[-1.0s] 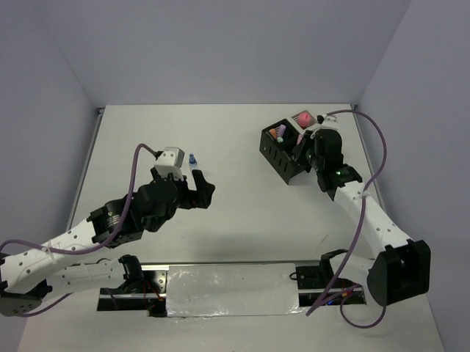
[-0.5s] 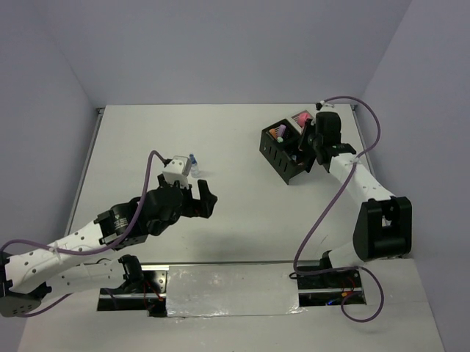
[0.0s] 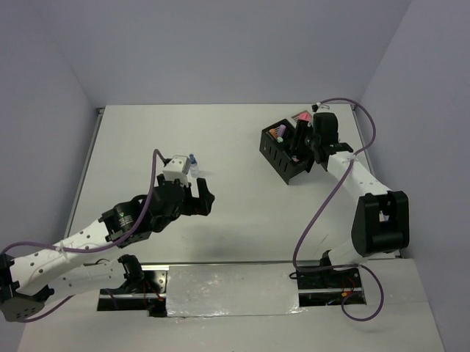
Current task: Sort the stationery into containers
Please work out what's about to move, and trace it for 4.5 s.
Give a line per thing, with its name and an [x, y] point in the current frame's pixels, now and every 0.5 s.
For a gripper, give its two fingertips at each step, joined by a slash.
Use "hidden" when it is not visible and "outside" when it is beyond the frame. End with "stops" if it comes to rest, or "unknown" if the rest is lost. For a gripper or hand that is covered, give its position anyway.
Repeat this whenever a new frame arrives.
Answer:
small clear bottle with blue cap: [194, 166] [194, 166] [194, 166] [194, 166] [210, 156] [264, 138] [323, 136] [319, 142] [315, 139] [312, 137]
robot's left gripper: [188, 192]/[213, 196] [136, 192]/[162, 182] [126, 193]/[154, 186] [128, 191]/[156, 185] [130, 190]/[158, 185] [131, 190]/[158, 185] [131, 189]/[158, 185] [132, 189]/[159, 185] [128, 189]/[156, 184] [92, 185]/[123, 172]
robot's right gripper: [290, 143]/[303, 145] [216, 161]/[236, 152] [182, 157]/[200, 148] [186, 164]/[196, 158] [190, 163]/[195, 160] [284, 110]/[290, 111] [330, 121]/[336, 123] [316, 127]/[335, 133] [307, 128]/[334, 134] [328, 171]/[358, 173]

